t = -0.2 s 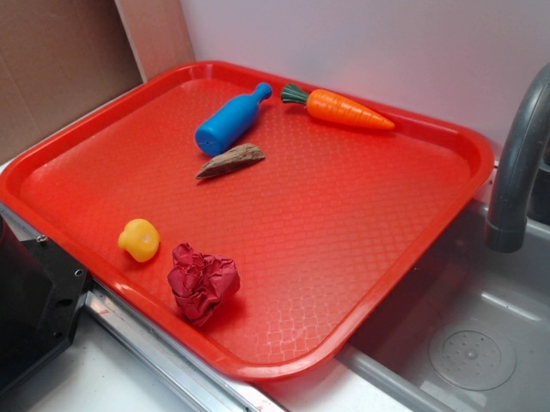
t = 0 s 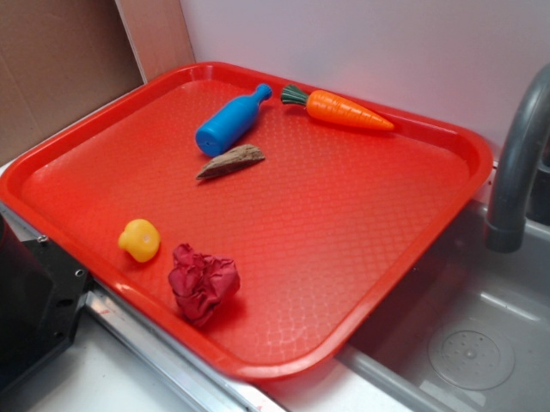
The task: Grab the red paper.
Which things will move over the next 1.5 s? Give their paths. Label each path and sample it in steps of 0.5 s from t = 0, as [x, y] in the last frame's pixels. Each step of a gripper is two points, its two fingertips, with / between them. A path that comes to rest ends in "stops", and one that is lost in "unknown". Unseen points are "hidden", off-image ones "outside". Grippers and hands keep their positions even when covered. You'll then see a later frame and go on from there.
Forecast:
black robot gripper: outside [34, 53]/[125, 145] [118, 205]/[189, 279] [158, 261]/[228, 323]

